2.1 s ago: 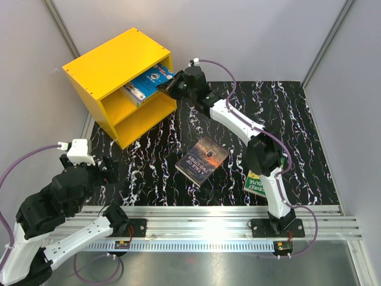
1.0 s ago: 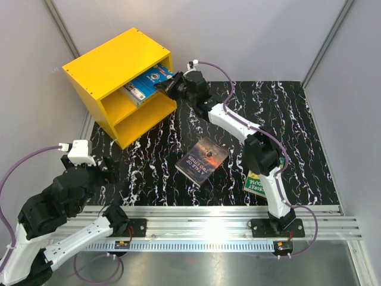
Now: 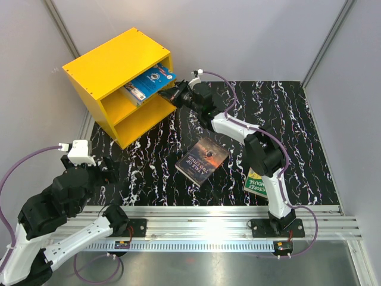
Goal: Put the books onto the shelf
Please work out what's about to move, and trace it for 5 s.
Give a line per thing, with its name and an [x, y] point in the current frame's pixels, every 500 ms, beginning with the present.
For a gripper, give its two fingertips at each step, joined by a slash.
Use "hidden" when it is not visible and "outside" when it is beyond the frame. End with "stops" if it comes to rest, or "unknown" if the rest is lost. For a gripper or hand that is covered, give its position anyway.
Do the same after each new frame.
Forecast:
dark A Tale of Two Cities book: [202, 161] [202, 161] [202, 161] [202, 161] [202, 161] [202, 161] [202, 161] [200, 159] [210, 171] [218, 189] [218, 189]
robot's left gripper: [92, 162]/[118, 161] [92, 162]/[118, 161] [91, 162]/[117, 162] [91, 162]/[117, 161] [103, 157]/[128, 158] [165, 146]/[186, 151] [185, 153]/[202, 156] [194, 149]/[204, 150] [202, 165]/[207, 165] [205, 192]/[210, 192] [204, 186]/[204, 186]
robot's right gripper: [159, 93]/[159, 93] [158, 87]/[158, 87] [151, 82]/[151, 82] [151, 83]/[151, 83] [188, 95]/[189, 100] [214, 148]/[227, 157] [209, 162]/[222, 173] [205, 159]/[214, 169] [213, 164]/[224, 174] [216, 162]/[227, 171] [219, 172]/[230, 177]

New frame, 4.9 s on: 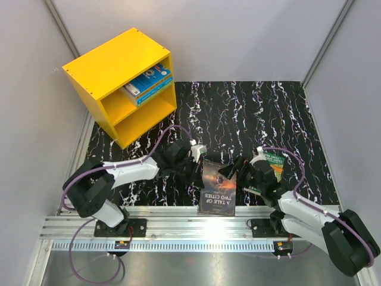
dark A Tale of Two Cities book: [218, 188] [215, 190] [201, 178] [163, 137] [158, 119] [151, 114] [154, 118] [153, 120] [151, 119] [152, 116] [152, 115]
robot's left gripper: [204, 187]/[204, 187] [201, 186]/[201, 186] [177, 151]/[196, 157] [115, 150]/[140, 153] [106, 159]/[131, 161] [104, 160]/[129, 163] [107, 163]/[131, 167] [109, 164]/[133, 168] [111, 165]/[135, 169] stops
robot's right gripper: [219, 171]/[231, 177] [219, 179]/[221, 179] [204, 166]/[206, 167] [168, 127]/[169, 129] [161, 100]/[162, 102] [160, 110]/[161, 113] [160, 104]/[167, 118] [164, 120]/[168, 124] [163, 121]/[165, 123] [158, 108]/[166, 120] [162, 111]/[171, 124]

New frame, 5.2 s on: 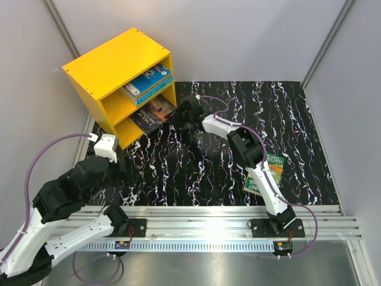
robot's left gripper: [114, 165]/[138, 169] [115, 166]/[138, 170] [116, 165]/[140, 169] [117, 165]/[140, 169] [116, 165]/[140, 169] [117, 164]/[140, 168] [116, 164]/[139, 167] [114, 163]/[138, 166] [170, 161]/[190, 166] [231, 157]/[248, 162] [238, 168]/[254, 173]
robot's right gripper: [166, 118]/[169, 122] [166, 118]/[166, 118] [168, 124]/[169, 126] [163, 115]/[164, 116] [160, 114]/[162, 116] [154, 102]/[156, 109] [156, 100]/[155, 106] [176, 101]/[176, 108] [251, 110]/[264, 124] [277, 163]/[288, 179] [268, 163]/[276, 178]

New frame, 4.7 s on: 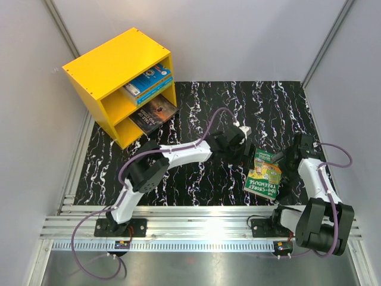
green Treehouse book: [264, 174] [257, 167] [257, 168] [255, 168] [258, 168] [261, 168] [261, 169] [242, 162] [232, 159] [233, 162] [235, 165]
robot's left gripper: [236, 163]/[253, 167] [240, 171]/[256, 175] [244, 176]/[257, 178] [241, 169]/[254, 170] [242, 167]/[249, 167] [248, 166]/[253, 166] [249, 166]/[249, 166] [230, 156]/[230, 156] [233, 149]/[233, 149] [243, 136]/[243, 136] [244, 127]/[244, 127]
robot's right gripper: [273, 164]/[283, 180] [263, 156]/[270, 170] [260, 155]/[264, 167] [256, 160]/[260, 171] [254, 163]/[257, 174] [254, 163]/[257, 175] [253, 161]/[257, 173] [254, 162]/[262, 178] [250, 160]/[253, 174] [250, 156]/[252, 170] [250, 146]/[250, 160]

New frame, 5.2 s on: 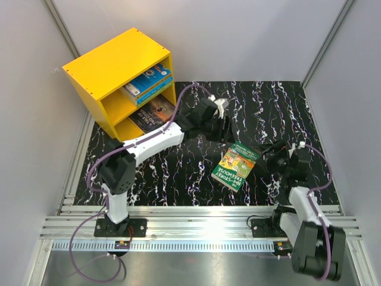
green Treehouse book: [236, 166] [236, 166] [234, 165] [231, 162] [228, 157] [225, 153] [223, 158] [212, 160] [177, 131] [161, 123] [157, 116]
robot's left gripper: [224, 140]/[234, 141] [220, 159]/[231, 160] [224, 163]/[231, 163] [235, 161]/[235, 161] [229, 154]/[229, 154] [227, 151]/[227, 151] [211, 151]/[226, 152] [187, 136]/[206, 139] [137, 137]/[161, 140] [105, 150]/[131, 151] [106, 154]/[131, 156]
robot's right gripper: [252, 146]/[256, 159] [248, 155]/[254, 170] [242, 149]/[249, 163] [239, 148]/[245, 162] [237, 150]/[242, 163] [230, 151]/[231, 163] [226, 161]/[227, 167] [217, 166]/[218, 169] [180, 140]/[181, 141] [165, 134]/[167, 136] [160, 122]/[162, 124]

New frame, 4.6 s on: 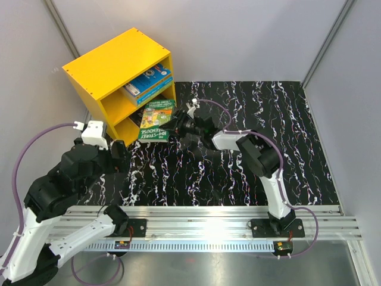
green Treehouse book: [157, 121] [157, 116] [156, 116] [156, 116] [156, 116] [157, 116] [157, 116] [154, 115] [151, 113] [148, 112] [146, 111]
robot's left gripper: [104, 152]/[130, 153] [105, 155]/[130, 158] [107, 157]/[132, 160] [110, 158]/[134, 162] [113, 160]/[136, 164] [116, 160]/[139, 163] [119, 158]/[142, 161] [121, 157]/[144, 161] stops
robot's right gripper: [161, 128]/[163, 130] [162, 121]/[164, 123] [149, 101]/[156, 115] [154, 119]/[164, 132] [156, 124]/[165, 132] [173, 132]/[173, 132] [173, 123]/[173, 123] [168, 125]/[168, 125] [161, 123]/[161, 123] [156, 124]/[156, 124] [146, 127]/[152, 135]

